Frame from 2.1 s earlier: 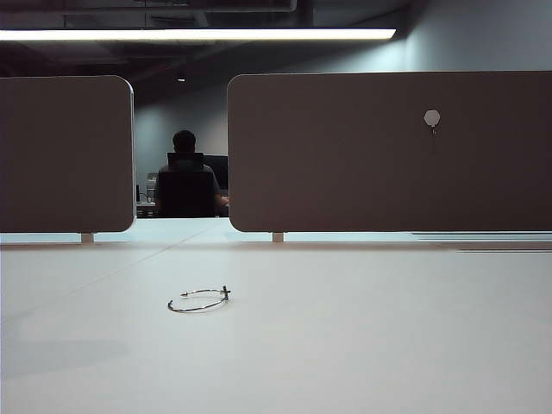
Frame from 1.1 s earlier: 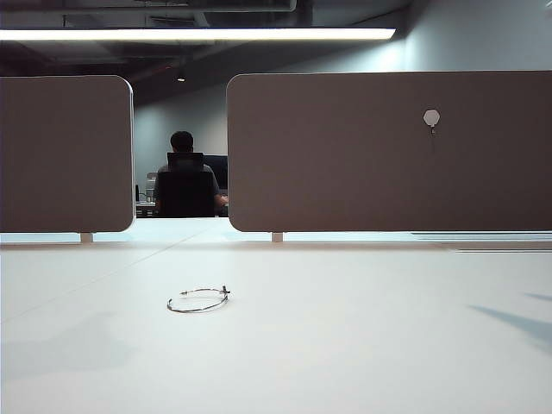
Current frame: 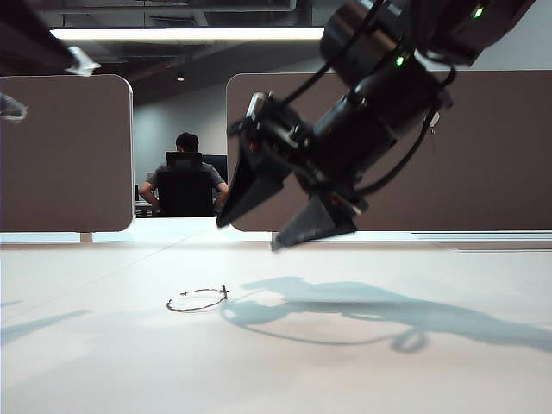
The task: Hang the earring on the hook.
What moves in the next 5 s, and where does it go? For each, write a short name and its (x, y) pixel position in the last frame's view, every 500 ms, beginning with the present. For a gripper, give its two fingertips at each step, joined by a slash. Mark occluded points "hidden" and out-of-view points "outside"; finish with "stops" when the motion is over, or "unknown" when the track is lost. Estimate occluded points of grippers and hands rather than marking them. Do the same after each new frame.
thin metal hoop earring: (198, 300) (200, 299) (202, 296) (223, 253) (277, 111) (379, 82) (437, 93) (435, 124) (433, 138) (433, 132) (433, 125)
robot's left gripper: (24, 103)/(81, 57) (25, 97)/(85, 62) (22, 106)/(82, 75) (22, 107)/(82, 78) (30, 76)/(87, 46) (128, 68)/(179, 42) (214, 105)/(257, 86) (213, 108)/(256, 89) (212, 108)/(255, 89) (207, 108)/(251, 91) (200, 123)/(245, 114)
robot's right gripper: (221, 227)/(275, 250) (195, 282)/(260, 290) (212, 306)/(249, 300) (220, 299)/(224, 299) (284, 123)/(287, 124) (415, 56)/(417, 56) (456, 98)/(458, 98) (440, 122)/(442, 122) (428, 147)/(430, 146) (426, 131)/(428, 131) (440, 114)/(442, 113)

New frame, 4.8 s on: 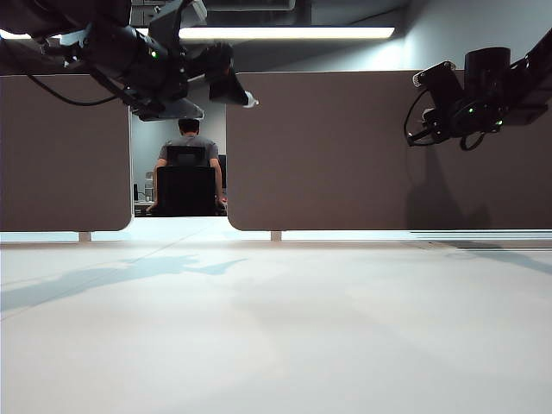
thin metal hoop earring: (432, 127) (434, 123) (443, 131) (444, 135) (437, 147) (433, 148) stops
robot's left gripper: (204, 111)/(249, 100) (200, 124)/(245, 115) (200, 128)/(245, 122) (200, 130)/(245, 123) (200, 131)/(245, 124) (199, 135)/(244, 129) (198, 135)/(244, 129) (198, 136)/(243, 128) (187, 26)/(190, 25) outside outside
robot's right gripper: (428, 125)/(430, 124) (438, 107)/(440, 106) (450, 118)/(452, 117) (442, 120)/(444, 119) (438, 134)/(439, 132) (437, 135)/(439, 133) (427, 140)/(449, 124) (423, 103)/(447, 91) (416, 60)/(418, 60) outside outside

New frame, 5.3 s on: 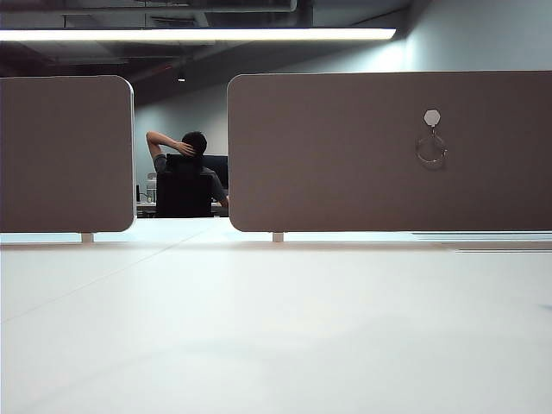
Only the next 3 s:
robot's right gripper: outside (549, 6)/(550, 8) (546, 168)/(549, 170) outside outside outside outside

